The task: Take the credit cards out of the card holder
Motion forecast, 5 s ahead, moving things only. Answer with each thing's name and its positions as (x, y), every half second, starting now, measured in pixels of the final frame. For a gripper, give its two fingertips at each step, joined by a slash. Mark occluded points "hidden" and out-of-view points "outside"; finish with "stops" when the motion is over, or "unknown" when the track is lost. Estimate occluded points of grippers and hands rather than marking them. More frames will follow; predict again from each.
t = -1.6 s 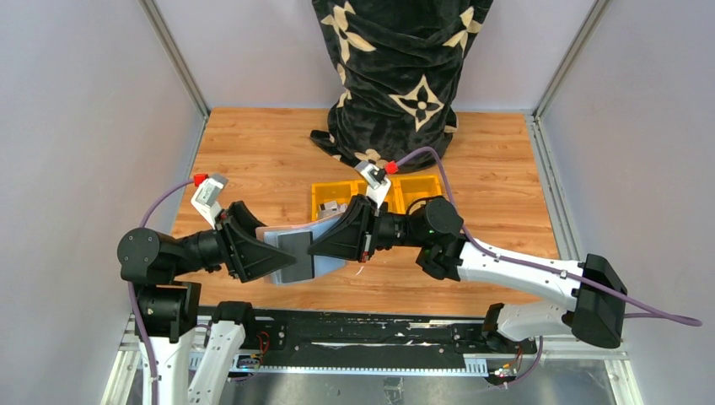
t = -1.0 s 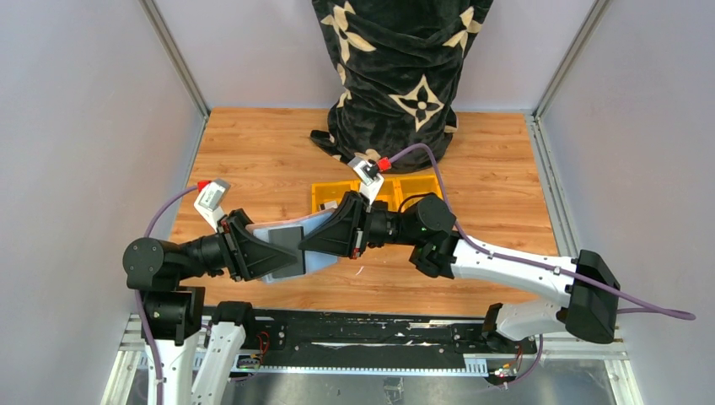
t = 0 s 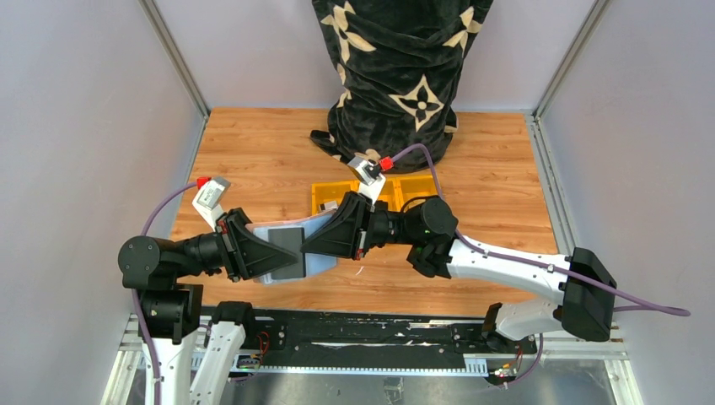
pink card holder with blue sleeves: (293, 247) (300, 250) (302, 251) (303, 252) (303, 251) (302, 249) (303, 249) (304, 249) (304, 249) (304, 251) (304, 259)
black credit card: (287, 253) (293, 257) (300, 257) (304, 257) (304, 256) (344, 226) (375, 209) (383, 209) (378, 210) (374, 216) hidden
robot's right gripper: (300, 250)/(300, 250) (306, 252)/(306, 252) (313, 250)/(313, 250) (318, 253)/(316, 250) (310, 256)/(309, 255) (330, 249)/(330, 249) (395, 189)/(395, 189) (381, 203)/(381, 203) (367, 210)/(367, 210) (364, 179)/(385, 177) (337, 215)/(336, 193)

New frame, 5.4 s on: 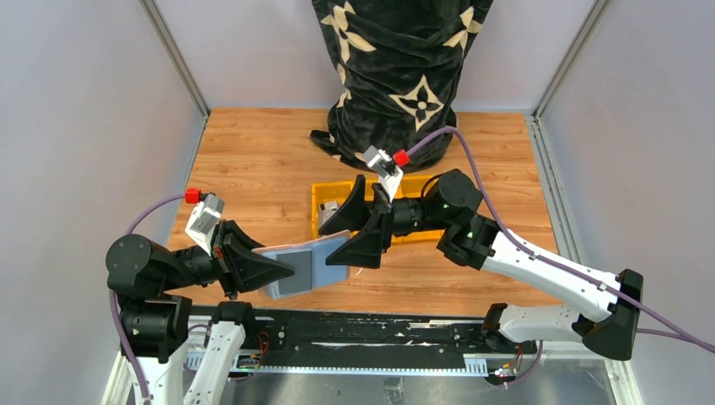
pink card holder with blue sleeves: (304, 265) (303, 265) (311, 259) (317, 256) (317, 255) (312, 259) (308, 265) stops
robot's left gripper: (294, 267)/(294, 268) (294, 264)/(294, 266) (294, 264)/(294, 271) (294, 269)/(294, 281) (294, 268)/(294, 273) (289, 245)/(293, 257) (293, 261)/(294, 281) (294, 266)/(294, 270) (294, 263)/(294, 266) (293, 258)/(293, 261) (297, 253)/(296, 262)
robot's right gripper: (325, 262)/(317, 234) (309, 254)/(309, 254) (320, 245)/(320, 245) (321, 244)/(321, 244) (322, 245)/(322, 245) (317, 255)/(317, 255) (315, 257)/(315, 257) (321, 259)/(318, 246) (334, 252)/(331, 224) (319, 263)/(318, 259) (322, 267)/(321, 267)

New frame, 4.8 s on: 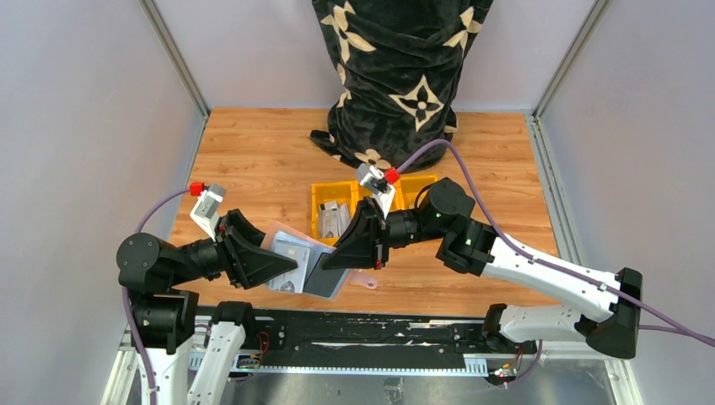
pink card holder with blue sleeves: (306, 263) (309, 264) (306, 242) (300, 238) (297, 238) (296, 239) (299, 244) stops
silver credit card: (288, 267) (289, 267) (289, 248) (286, 244) (283, 244) (283, 241) (295, 247) (297, 246) (302, 248) (306, 248) (316, 247)
robot's left gripper: (296, 250)/(296, 262) (296, 259)/(296, 262) (294, 241)/(295, 242) (291, 236)/(291, 237) (291, 237)/(291, 238) (294, 244)/(294, 250) stops
robot's right gripper: (320, 266)/(320, 266) (321, 265)/(321, 265) (348, 241)/(346, 224) (303, 264)/(302, 251) (297, 258)/(296, 254) (295, 252)/(295, 252) (308, 256)/(308, 256) (309, 255)/(308, 251) (312, 254)/(312, 254) (316, 254)/(316, 254) (307, 254)/(306, 249)

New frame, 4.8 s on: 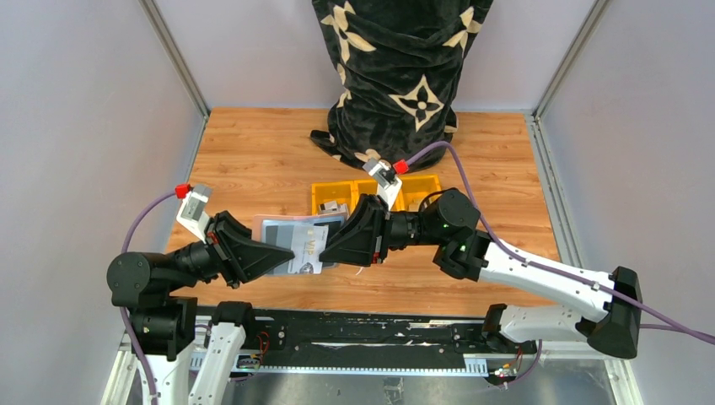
pink card holder with blue sleeves: (303, 243) (302, 241) (300, 241) (300, 242) (302, 243) (301, 245) (301, 249) (302, 256) (304, 263) (303, 267) (302, 272)
silver credit card: (307, 248) (325, 245) (377, 209) (404, 190) (367, 198) (341, 205) (333, 211) (334, 216) (335, 220) hidden hidden
robot's left gripper: (293, 249)/(293, 251) (292, 245)/(293, 247) (292, 245)/(292, 248) (292, 247)/(292, 250) (292, 250)/(292, 252) (292, 252)/(292, 255) (291, 254)/(291, 257) (291, 260)/(291, 263) (294, 269)/(294, 272) (294, 277)/(294, 280) (295, 278)/(295, 281)
robot's right gripper: (318, 258)/(316, 253) (310, 252)/(310, 252) (378, 210)/(378, 210) (426, 196)/(426, 196) (366, 199)/(366, 199) (326, 213)/(326, 213) (320, 215)/(327, 214) (323, 185)/(342, 176) (336, 225)/(334, 190) (314, 289)/(298, 250) (290, 273)/(288, 268)

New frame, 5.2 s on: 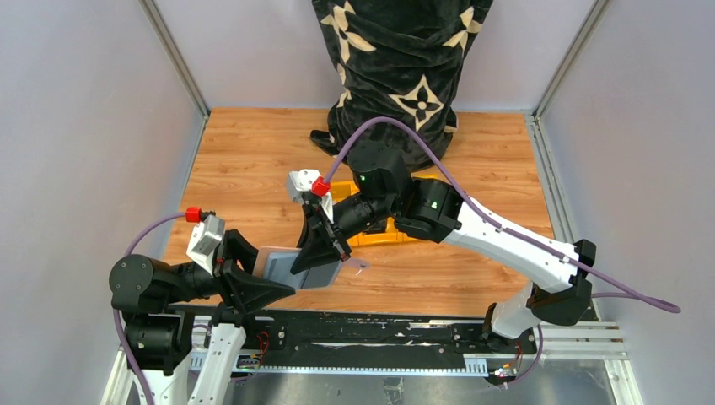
pink card holder with blue sleeves: (298, 269) (298, 264) (298, 263) (302, 277) (307, 288) (313, 284) (317, 278) (309, 261) (300, 245) stops
robot's left gripper: (295, 273)/(295, 290) (291, 260)/(295, 277) (287, 266)/(288, 267) (293, 292)/(293, 293) (295, 284)/(295, 285) (296, 276)/(296, 276) (294, 259)/(298, 303) (292, 265)/(296, 297) (291, 259)/(291, 259) (290, 255)/(290, 256) (281, 240)/(296, 277)
robot's right gripper: (287, 268)/(287, 268) (295, 251)/(295, 251) (290, 263)/(290, 243) (288, 277)/(281, 246) (303, 291)/(292, 252) (293, 275)/(292, 274) (311, 276)/(311, 275) (293, 256)/(293, 255) (294, 257)/(297, 232) (290, 245)/(291, 233) (307, 238)/(307, 235)

